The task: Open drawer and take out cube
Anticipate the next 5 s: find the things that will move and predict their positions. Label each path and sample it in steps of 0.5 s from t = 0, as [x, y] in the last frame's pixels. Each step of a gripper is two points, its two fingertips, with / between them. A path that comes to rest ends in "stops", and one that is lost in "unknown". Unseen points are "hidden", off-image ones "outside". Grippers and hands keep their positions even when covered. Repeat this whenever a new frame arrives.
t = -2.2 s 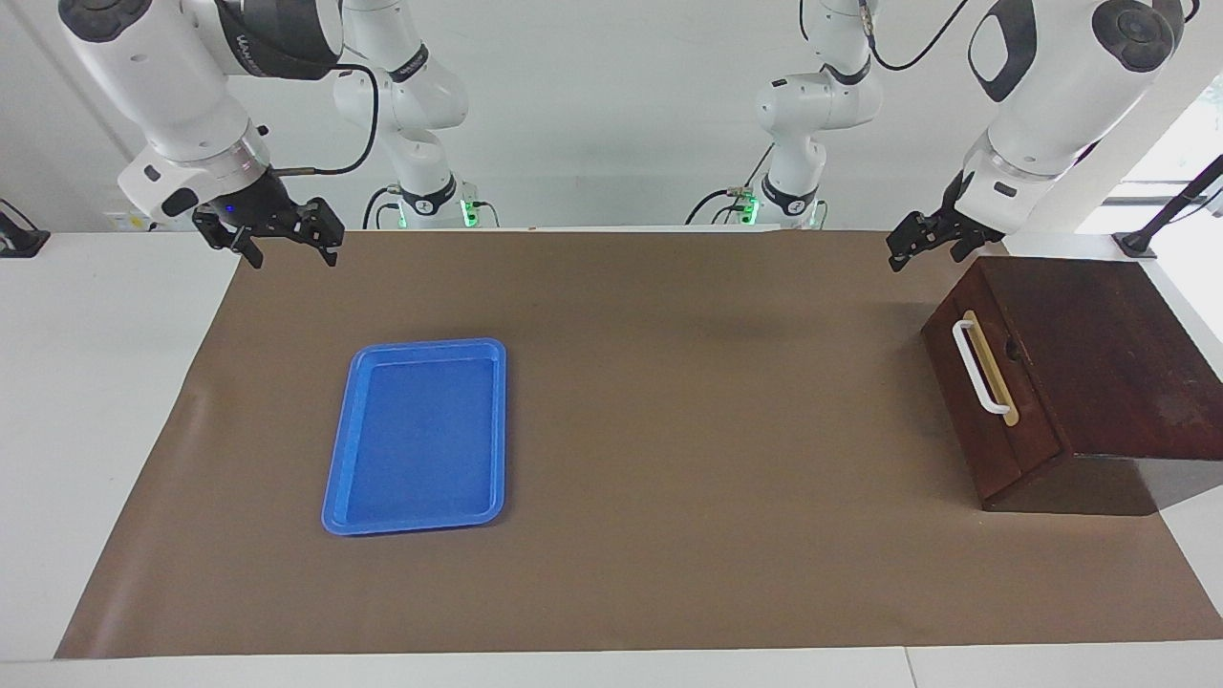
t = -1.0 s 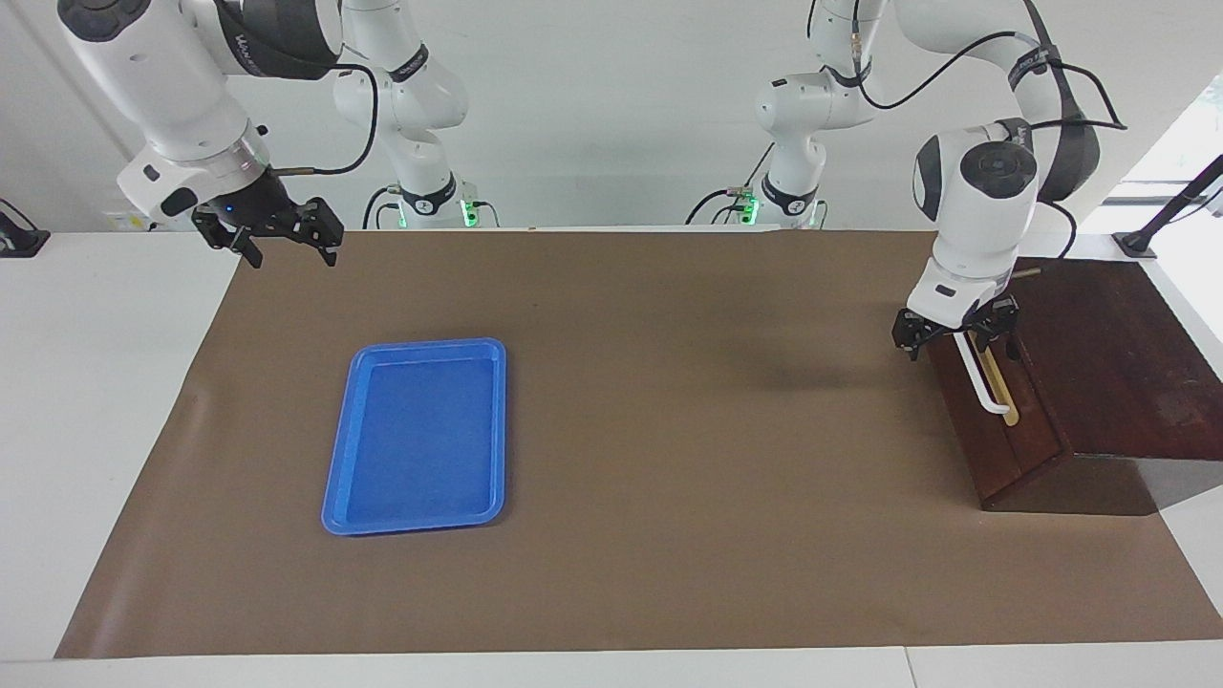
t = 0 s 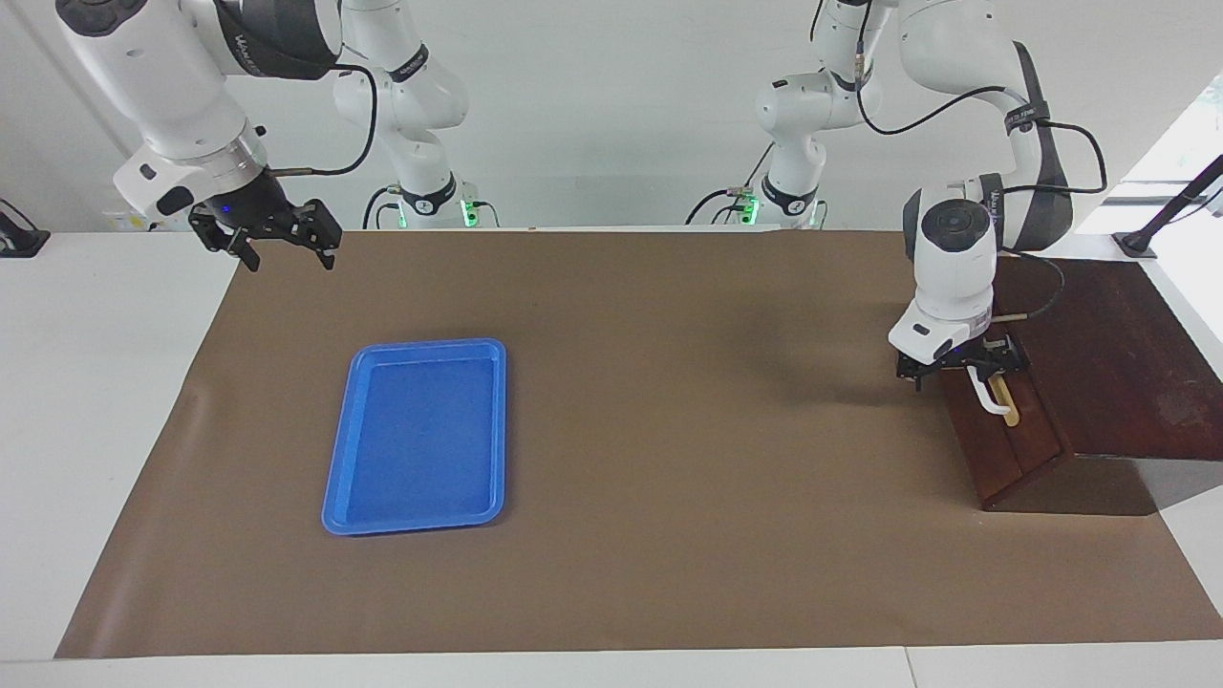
wooden drawer with white handle: [1066, 375] [1066, 375] [1064, 375] [977, 373] stops
yellow cube: hidden hidden hidden [933, 336] [929, 336] [929, 336] [929, 336] [929, 336] [932, 335] [940, 325] [807, 320]
robot's left gripper: [923, 386]/[986, 383] [931, 392]/[995, 389] [912, 398]/[975, 394] [823, 394]/[881, 388] [834, 373]/[894, 361] [932, 354]/[960, 313] [949, 354]/[938, 304] [961, 353]/[940, 307] [952, 358]/[929, 320] [977, 339]/[957, 312] [808, 337]/[790, 310]
robot's right gripper: [258, 265]/[327, 264] [258, 266]/[327, 265] [248, 277]/[320, 276] [228, 283]/[301, 283] [226, 283]/[300, 283] [235, 276]/[307, 276] [246, 267]/[316, 267] [250, 267]/[319, 267] [266, 270]/[332, 271] [368, 278]/[415, 295] [524, 305]/[552, 338]

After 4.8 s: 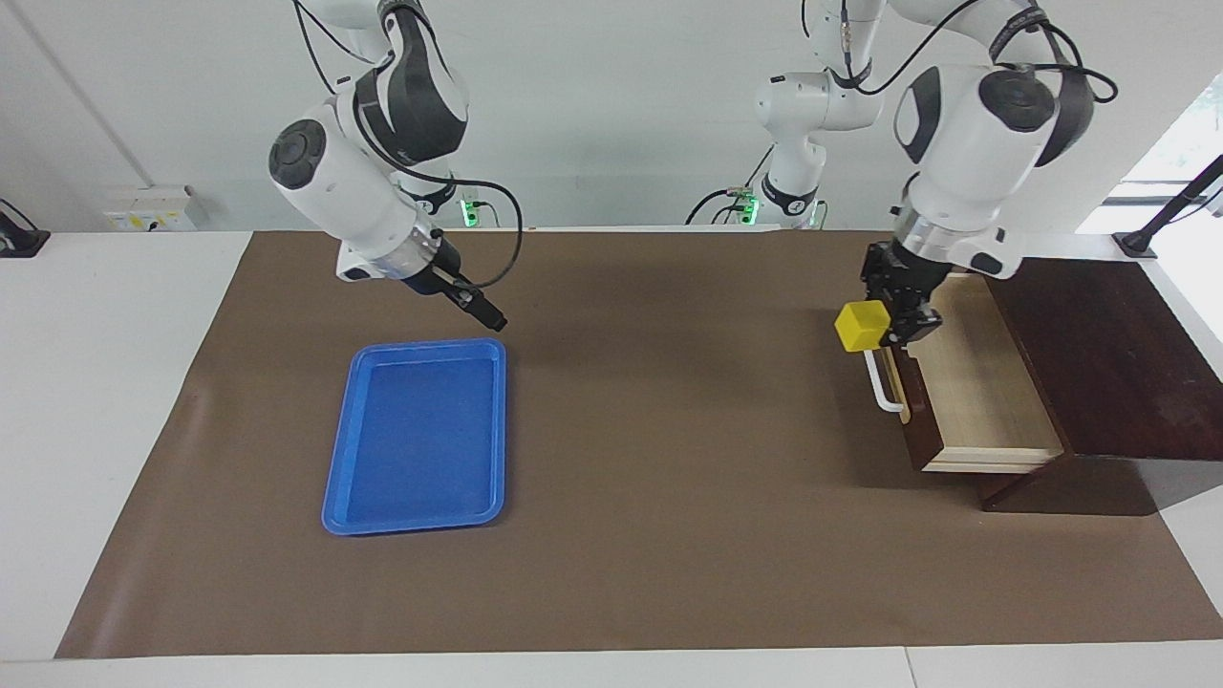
wooden drawer with white handle: [973, 373] [973, 373] [973, 373] [973, 373] [973, 373] [973, 373] [973, 373] [973, 373] [973, 373] [982, 373] [1059, 375]
yellow cube: [862, 325] [729, 314] [670, 306] [665, 304] [665, 304] [665, 304] [665, 303] [661, 306] [645, 319] [503, 383] [438, 411]
robot's left gripper: [887, 342]/[869, 314] [706, 322]/[691, 298] [691, 320]/[675, 297] [687, 319]/[672, 296] [687, 320]/[672, 297] [688, 320]/[673, 297] [687, 319]/[673, 296] [694, 323]/[675, 292] [812, 361]/[789, 316] [913, 378]/[897, 332] [1000, 368]/[985, 324]
robot's right gripper: [465, 295]/[499, 325] [570, 303]/[594, 339] [603, 307]/[622, 346] [638, 298]/[653, 339] [651, 293]/[666, 334] [653, 292]/[668, 334] [660, 304]/[669, 329] [660, 305]/[669, 330] [633, 323]/[639, 350] [506, 381]/[502, 411] [440, 408]/[436, 437]

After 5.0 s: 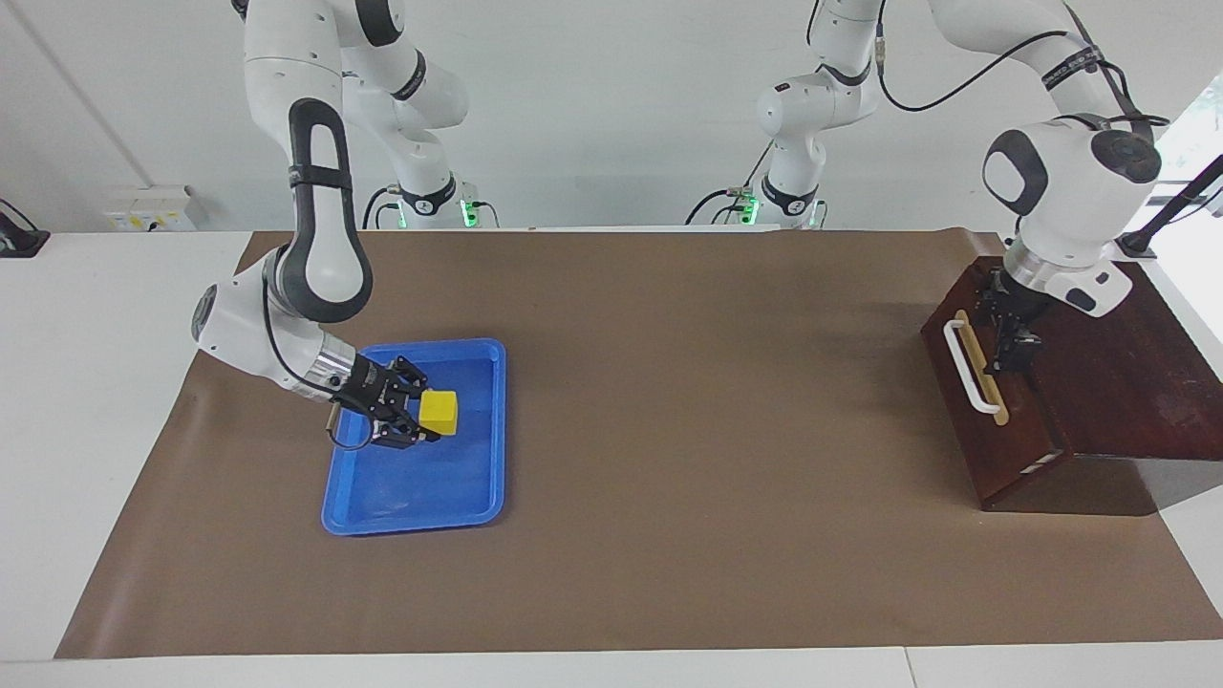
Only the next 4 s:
robot's left gripper: [999, 368]/[984, 324] [1003, 367]/[991, 323] [957, 331]/[971, 290] [918, 261]/[971, 241] [888, 250]/[945, 241] [890, 247]/[946, 239] stops
robot's right gripper: [441, 408]/[436, 437] [427, 407]/[424, 434] [427, 395]/[421, 439] [411, 385]/[411, 429] [331, 321]/[370, 345] [258, 284]/[327, 277] [242, 263]/[313, 256] [248, 262]/[318, 256] [253, 268]/[321, 263]

